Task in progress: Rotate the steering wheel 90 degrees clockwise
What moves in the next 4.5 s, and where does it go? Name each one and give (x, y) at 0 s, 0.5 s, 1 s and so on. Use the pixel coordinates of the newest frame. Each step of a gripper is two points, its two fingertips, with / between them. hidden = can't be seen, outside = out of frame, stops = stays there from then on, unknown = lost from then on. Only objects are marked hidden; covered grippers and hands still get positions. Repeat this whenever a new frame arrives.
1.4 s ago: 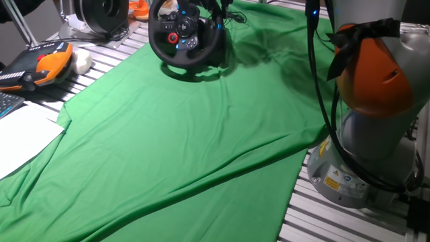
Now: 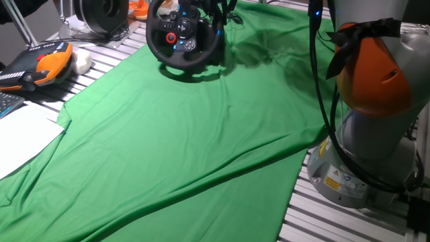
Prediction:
black robot gripper: (217, 23)/(225, 23) (217, 23)/(225, 23) (217, 24)/(225, 24) (216, 26)/(224, 26) (208, 22)/(228, 25) (204, 19)/(226, 23) (205, 21)/(221, 25) (206, 18)/(216, 21) (206, 16)/(213, 18) (206, 16)/(213, 18)

